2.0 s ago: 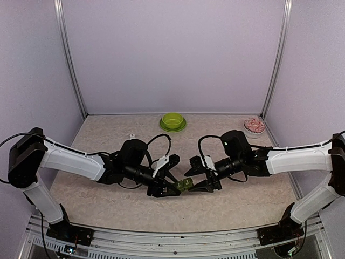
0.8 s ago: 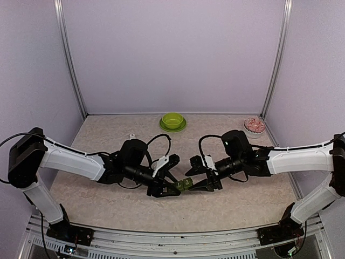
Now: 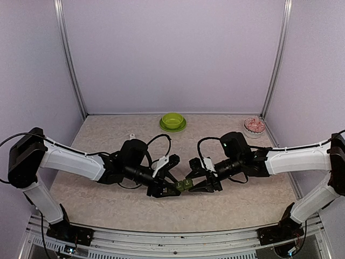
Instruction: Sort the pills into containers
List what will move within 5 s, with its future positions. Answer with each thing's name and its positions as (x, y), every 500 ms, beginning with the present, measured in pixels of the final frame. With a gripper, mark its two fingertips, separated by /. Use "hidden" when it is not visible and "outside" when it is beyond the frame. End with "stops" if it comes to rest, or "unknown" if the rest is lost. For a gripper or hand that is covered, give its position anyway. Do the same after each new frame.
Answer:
green pill organizer: (182, 186) (182, 186) (182, 185) (181, 186) (182, 187) (182, 188) (182, 188) (181, 189) (182, 189) (185, 184) (189, 179)
robot's right gripper: (189, 191)/(187, 180) (189, 192)/(186, 179) (189, 194)/(186, 169) (187, 188)/(187, 164) (187, 181)/(190, 158) (185, 175)/(192, 153) (186, 178)/(192, 156) (187, 180)/(193, 158) (188, 182)/(192, 160) (190, 177)/(197, 156) (206, 151)/(221, 134)

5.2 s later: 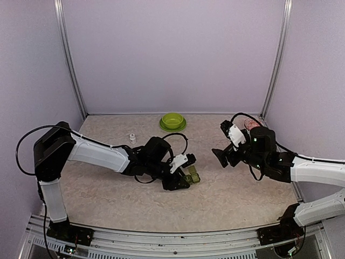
green pill organizer: (191, 176) (193, 164) stops
robot's left gripper: (185, 179)/(188, 186) (188, 164)/(191, 171) (190, 167)/(193, 173) (190, 165)/(194, 177) (183, 159)/(189, 171) (178, 152)/(187, 168) (170, 133)/(184, 147) (152, 129)/(170, 135) (150, 142)/(168, 148) stops
robot's right gripper: (213, 150)/(231, 135) (218, 151)/(237, 138) (223, 151)/(242, 139) (226, 150)/(246, 139) (228, 148)/(249, 138) (237, 146)/(258, 140) (238, 148)/(258, 144) (229, 136)/(248, 135) (225, 135)/(241, 135) (225, 134)/(237, 134) (229, 136)/(233, 136)

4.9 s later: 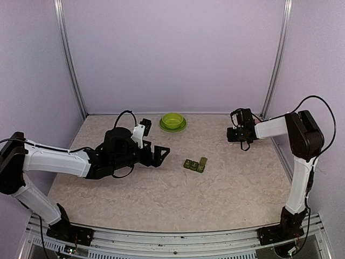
white pill bottle: (231, 139) (229, 143) (204, 159) hidden hidden hidden hidden (171, 188) stops
robot's left gripper: (151, 144)/(169, 150) (150, 147)/(168, 153) (133, 144)/(151, 147) (123, 147)/(141, 147) (118, 148)/(136, 148) (119, 149)/(137, 149) (117, 151)/(135, 150) (115, 142)/(136, 141) (139, 154)/(157, 164) (157, 164)/(171, 179) (169, 174)/(177, 187)
robot's right gripper: (229, 136)/(233, 135) (224, 139)/(229, 137) (199, 154)/(204, 151) (170, 183)/(174, 178) (164, 187)/(167, 182) (163, 190)/(167, 181) (163, 183)/(176, 163) (184, 156)/(205, 140) (202, 152)/(223, 138) (203, 159)/(223, 144) (205, 161)/(225, 146)

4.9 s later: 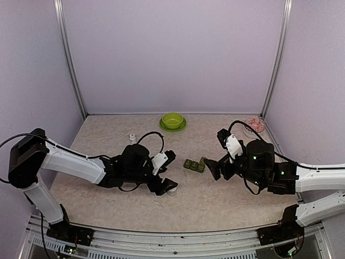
white pill bottle: (171, 188) (171, 188) (172, 188) (173, 188) (180, 175) (185, 176) (185, 173) (186, 170) (186, 170) (189, 162) (191, 155)
white bottle cap: (171, 185) (171, 185) (172, 185) (173, 184) (177, 171) (180, 171) (179, 169) (179, 166) (180, 167) (183, 158) (186, 150)
robot's left gripper: (166, 170)/(176, 185) (170, 178)/(176, 189) (172, 182)/(175, 189) (173, 183)/(176, 188) (178, 167)/(181, 173) (182, 168)/(183, 174) (181, 165)/(181, 172) (181, 162)/(182, 169) (182, 163)/(183, 170) (183, 155)/(185, 160) (178, 146)/(185, 156)
robot's right gripper: (205, 160)/(224, 145) (205, 162)/(224, 147) (204, 164)/(223, 149) (201, 167)/(219, 151) (198, 180)/(209, 156) (192, 188)/(195, 162) (187, 185)/(190, 163) (185, 184)/(187, 166) (185, 178)/(187, 168) (186, 169)/(190, 160) (189, 161)/(194, 152)

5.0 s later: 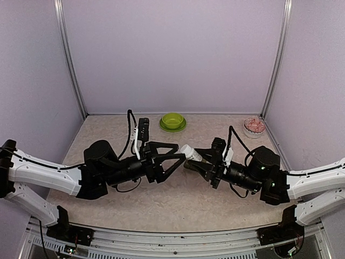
white pill bottle: (191, 154) (179, 162) (178, 161) (179, 161) (180, 161) (179, 161) (179, 161) (179, 160) (182, 161) (186, 163) (193, 161)
white bottle cap: (186, 150) (173, 158) (172, 158) (173, 157) (173, 157) (173, 157) (172, 157) (171, 156) (171, 153) (171, 150) (169, 149)
robot's left gripper: (178, 146)/(185, 156) (181, 148)/(183, 166) (179, 151)/(181, 171) (177, 150)/(181, 169) (171, 145)/(174, 164) (178, 150)/(179, 171) (178, 151)/(179, 168) (176, 150)/(179, 163) (176, 151)/(178, 156) (175, 151)/(177, 155) (172, 147)/(175, 149)
robot's right gripper: (189, 161)/(194, 152) (177, 169)/(180, 160) (175, 169)/(179, 161) (182, 158)/(187, 151) (183, 161)/(188, 152) (173, 176)/(176, 167) (174, 171)/(178, 162) (178, 166)/(182, 158) (178, 166)/(183, 159) (181, 169)/(186, 160) (188, 167)/(193, 158)

